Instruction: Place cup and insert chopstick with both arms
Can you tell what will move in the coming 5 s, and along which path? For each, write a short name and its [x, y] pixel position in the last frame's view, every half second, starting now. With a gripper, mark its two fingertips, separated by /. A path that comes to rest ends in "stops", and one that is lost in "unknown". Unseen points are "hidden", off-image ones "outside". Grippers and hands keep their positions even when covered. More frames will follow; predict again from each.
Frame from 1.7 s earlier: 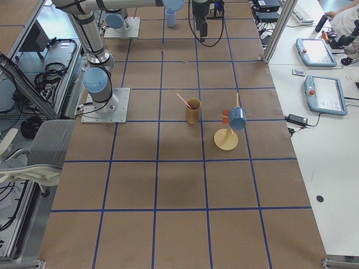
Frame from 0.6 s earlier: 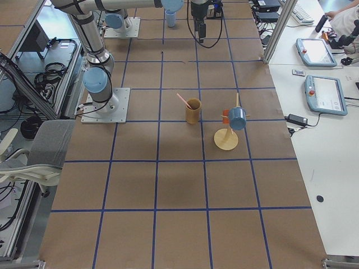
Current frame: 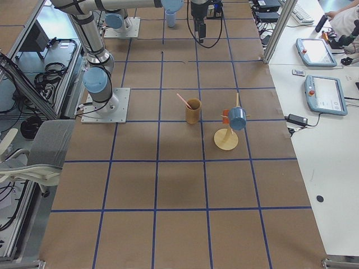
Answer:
robot's left gripper: outside outside outside outside outside outside outside outside/[176, 4] [171, 12]/[171, 19] [168, 18]/[167, 24] [169, 17]/[169, 17]
robot's right gripper: [197, 32]/[201, 42] [197, 31]/[201, 42] [195, 33]/[199, 44] [195, 33]/[197, 44] [196, 31]/[198, 43] [197, 31]/[197, 43] [197, 31]/[197, 43] [197, 33]/[197, 44] [196, 37]/[197, 49] [197, 54]/[197, 66] [192, 71]/[190, 84]

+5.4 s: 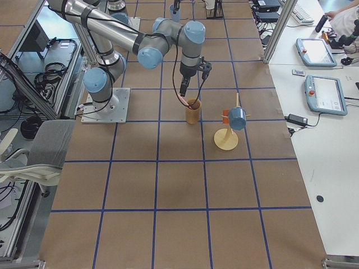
light blue cup: [175, 13] [185, 23] [196, 33] [205, 42] [205, 47] [206, 52] [206, 55] stops
pink chopstick: [187, 104] [188, 105] [188, 105] [189, 105] [191, 102] [193, 99] [192, 89] [192, 73] [198, 58] [204, 42] [204, 38]
robot's left gripper: [174, 13]/[175, 14] [187, 18]/[187, 18] [197, 32]/[198, 32] [208, 41]/[208, 41] [209, 46]/[210, 46] [206, 49]/[206, 49] [205, 51]/[206, 52] [207, 41]/[213, 45] [208, 12]/[215, 17] outside outside
robot's right gripper: [187, 83]/[183, 96] [183, 91]/[179, 103] [182, 93]/[179, 104] [180, 98]/[179, 101] [181, 98]/[181, 99] [183, 90]/[182, 92] [185, 79]/[184, 80] [177, 63]/[177, 64] [180, 46]/[180, 47] [193, 31]/[193, 32] [196, 22]/[195, 23]

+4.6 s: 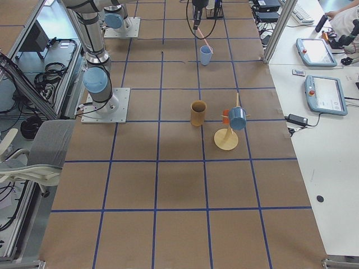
pink chopstick: [205, 40] [204, 38] [203, 38] [201, 42] [200, 46] [200, 47] stops
robot's right gripper: [195, 29]/[195, 30] [195, 23]/[195, 24] [194, 28]/[194, 29] [192, 32]/[192, 32] [192, 34]/[192, 35] [192, 35]/[192, 37] [193, 34]/[193, 38] [203, 33]/[204, 38] [201, 36]/[206, 43] [198, 31]/[205, 41] [199, 31]/[205, 42]

